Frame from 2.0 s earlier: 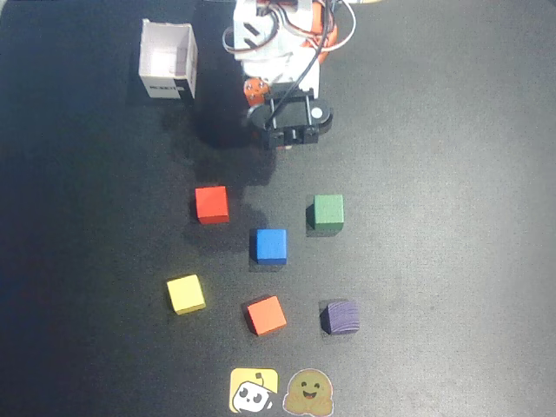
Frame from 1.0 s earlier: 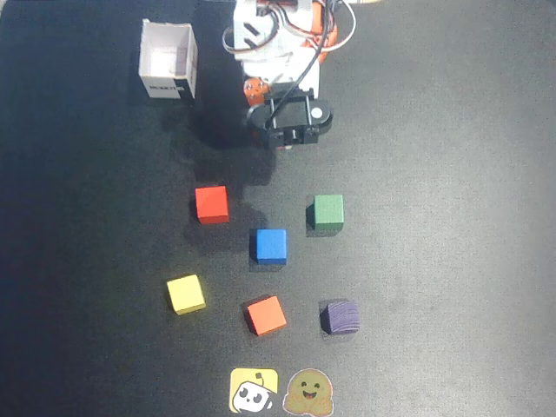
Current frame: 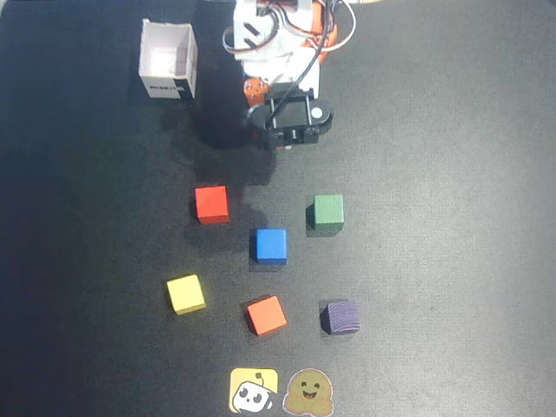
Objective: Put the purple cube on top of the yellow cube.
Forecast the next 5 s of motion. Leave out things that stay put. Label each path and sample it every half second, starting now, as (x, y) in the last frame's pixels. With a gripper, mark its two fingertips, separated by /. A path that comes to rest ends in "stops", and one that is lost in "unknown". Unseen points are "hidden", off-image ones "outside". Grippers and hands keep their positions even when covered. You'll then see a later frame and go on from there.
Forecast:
gripper: (281, 147)/(281, 147) (281, 147)/(281, 147) (281, 147)/(281, 147) (281, 147)/(281, 147) (281, 147)/(281, 147) (287, 155)/(269, 155) (295, 222)/(276, 222) (333, 273)/(311, 275) (345, 287)/(316, 288) (365, 301)/(337, 303) (366, 314)/(338, 318)

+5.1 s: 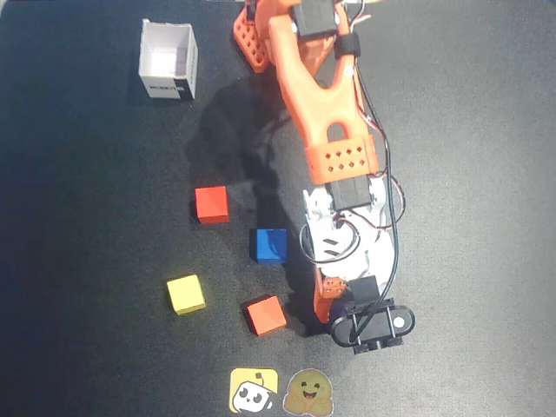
purple cube: (343, 318) (343, 318) (343, 318) (310, 295) hidden hidden (196, 250) (183, 253) (179, 267) (179, 280) hidden
gripper: (366, 316)/(338, 319) (358, 321)/(331, 323) (356, 325)/(337, 327) (324, 308)/(305, 307) (239, 260)/(221, 255) (210, 253)/(191, 252) (213, 253)/(194, 250) (188, 262)/(169, 256) (189, 276)/(171, 269) (189, 296)/(171, 289) (189, 300)/(170, 296)

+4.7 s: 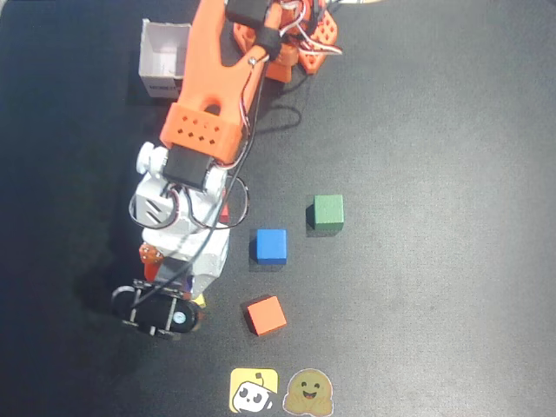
gripper: (188, 298)/(169, 293) (192, 301)/(173, 297) (193, 300)/(173, 298) (196, 296)/(177, 294) (198, 292)/(178, 290) (193, 289)/(171, 284) (192, 290)/(170, 284) (187, 293)/(162, 284) (191, 278)/(166, 270) (236, 232)/(235, 232) (258, 204)/(257, 204)

